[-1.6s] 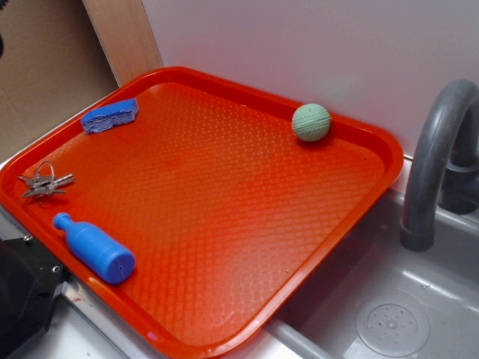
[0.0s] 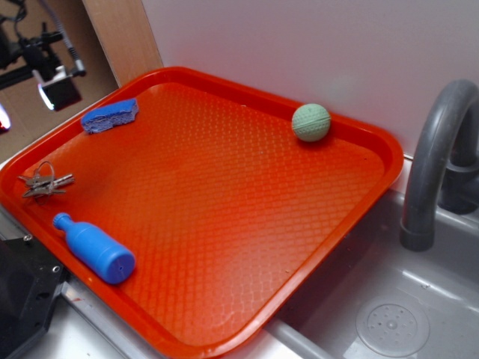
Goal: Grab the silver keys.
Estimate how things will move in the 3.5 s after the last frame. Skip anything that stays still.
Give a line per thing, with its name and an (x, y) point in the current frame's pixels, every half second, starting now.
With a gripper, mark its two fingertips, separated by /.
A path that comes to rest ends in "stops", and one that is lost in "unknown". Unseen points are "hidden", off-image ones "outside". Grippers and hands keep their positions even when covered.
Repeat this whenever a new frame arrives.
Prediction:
silver keys on a ring: (45, 184) (45, 184) (47, 184) (53, 185) (58, 183) (67, 168) (95, 115) (112, 87)
robot's right gripper: (12, 123)/(69, 99) (3, 132)/(57, 103) (20, 177)/(73, 157) (47, 183)/(85, 169) (50, 182)/(72, 175) (49, 150)/(64, 146) (87, 49)/(101, 47) (113, 31)/(125, 34)

